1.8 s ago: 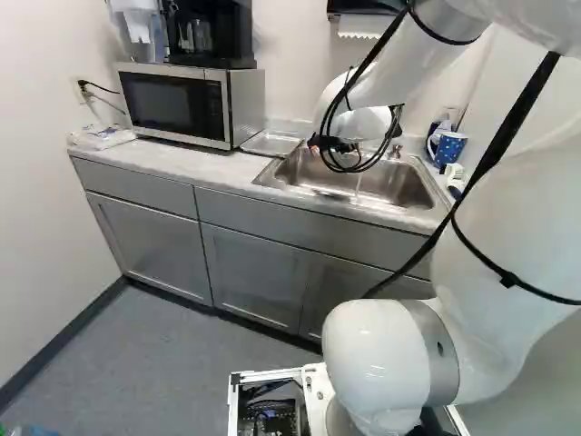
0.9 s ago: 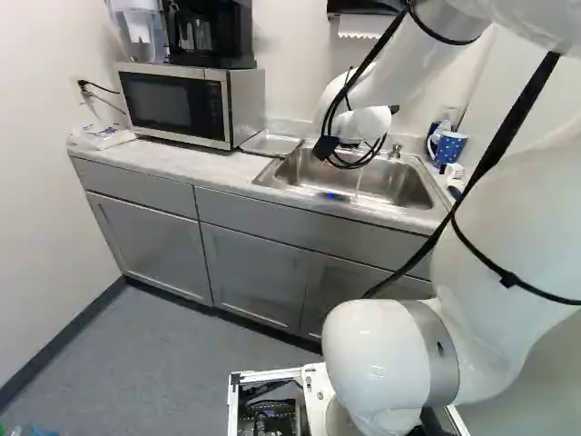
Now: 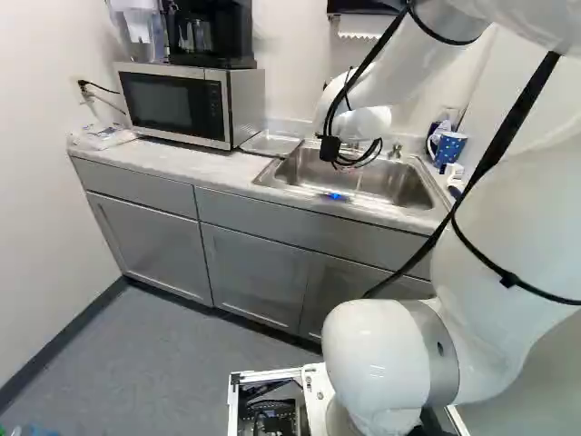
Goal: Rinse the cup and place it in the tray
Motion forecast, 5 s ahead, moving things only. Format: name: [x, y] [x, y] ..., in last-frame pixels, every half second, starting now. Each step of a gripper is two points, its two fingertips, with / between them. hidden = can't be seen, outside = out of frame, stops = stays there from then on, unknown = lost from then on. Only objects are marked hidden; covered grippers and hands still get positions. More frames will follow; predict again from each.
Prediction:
black plastic cup: [330, 143] [330, 142] [322, 130] [308, 120] [296, 119] [289, 124] [283, 129] stops
robot gripper: [319, 134]/[344, 137] [319, 134]/[344, 136] [310, 121]/[335, 125] [298, 111]/[322, 115] [285, 110]/[309, 114] [278, 115]/[302, 118] [272, 121]/[295, 123] [269, 126]/[293, 128] [265, 127]/[298, 131] [261, 124]/[302, 129] [261, 116]/[303, 120]

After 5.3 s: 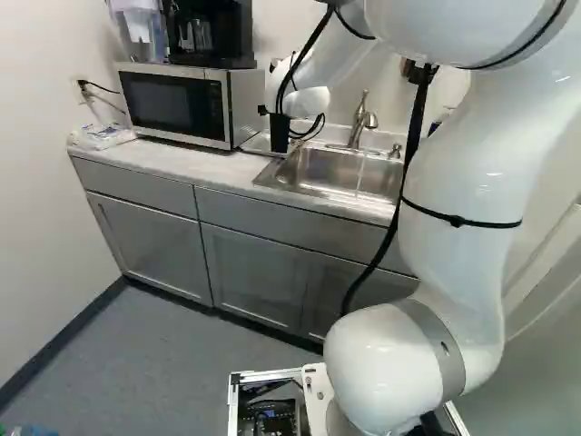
robot gripper: [261, 110]/[303, 114] [262, 100]/[304, 104] [274, 95]/[316, 100] [285, 89]/[328, 95] [298, 86]/[340, 92] [311, 84]/[354, 89] [324, 76]/[366, 82] [325, 77]/[366, 82] [327, 77]/[366, 82] [328, 79]/[366, 84] [328, 82]/[366, 87]

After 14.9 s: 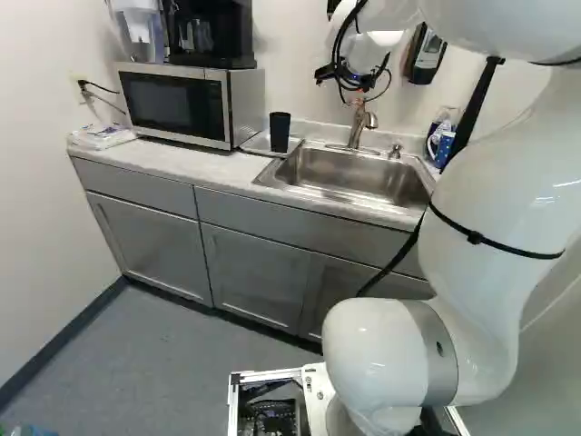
robot gripper: [318, 84]/[360, 94] [316, 94]/[359, 104] [316, 104]/[361, 113] [320, 112]/[366, 121] [330, 118]/[378, 125] [344, 120]/[393, 127] [347, 116]/[395, 124] [344, 108]/[390, 117] [340, 100]/[384, 111] [333, 84]/[377, 94] [331, 78]/[373, 88]

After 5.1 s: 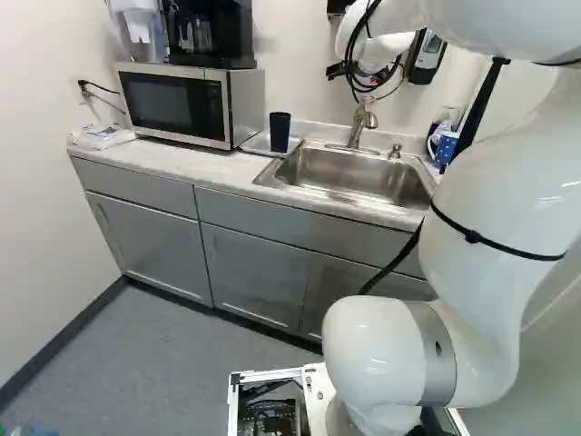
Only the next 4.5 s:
robot gripper: [330, 78]/[372, 87] [331, 79]/[371, 87] [330, 82]/[369, 89] [328, 85]/[366, 91] [327, 87]/[365, 93] [327, 88]/[365, 95] [328, 91]/[366, 98] [328, 93]/[367, 101] [329, 94]/[367, 102] [325, 90]/[365, 97]

